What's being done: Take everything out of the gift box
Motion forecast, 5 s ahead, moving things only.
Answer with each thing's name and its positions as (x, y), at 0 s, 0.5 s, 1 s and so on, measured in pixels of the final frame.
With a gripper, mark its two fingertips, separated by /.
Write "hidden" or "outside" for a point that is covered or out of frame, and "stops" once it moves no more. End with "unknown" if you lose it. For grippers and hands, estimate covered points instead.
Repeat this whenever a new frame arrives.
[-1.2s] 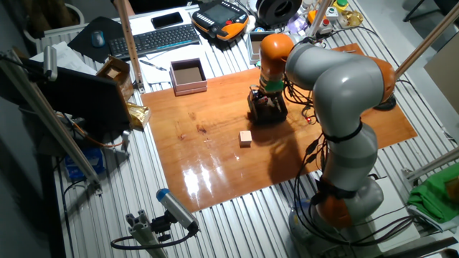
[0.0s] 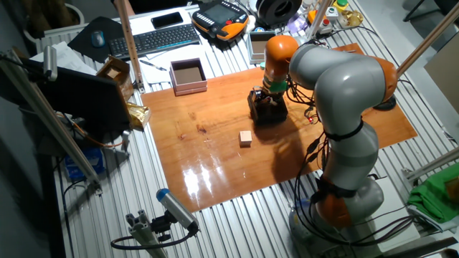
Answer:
small Rubik's cube: (266, 110) (265, 107) (265, 105) (264, 103) (259, 110) (254, 117) (249, 124) (248, 128) stops
gripper: (257, 102)/(271, 100) (256, 103)/(269, 100) (257, 102)/(268, 100) (255, 102)/(267, 101) (251, 106)/(264, 106) (247, 114)/(260, 115) (244, 122)/(257, 124) (242, 129)/(254, 130) (240, 130)/(254, 132) (239, 128)/(257, 130) (244, 118)/(262, 118)

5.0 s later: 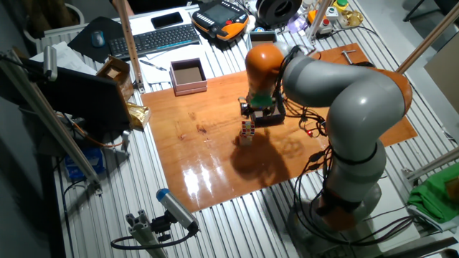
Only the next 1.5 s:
gripper: (244, 118)/(262, 118) (258, 108)/(266, 106) (271, 103)/(271, 103) (275, 102)/(275, 102)

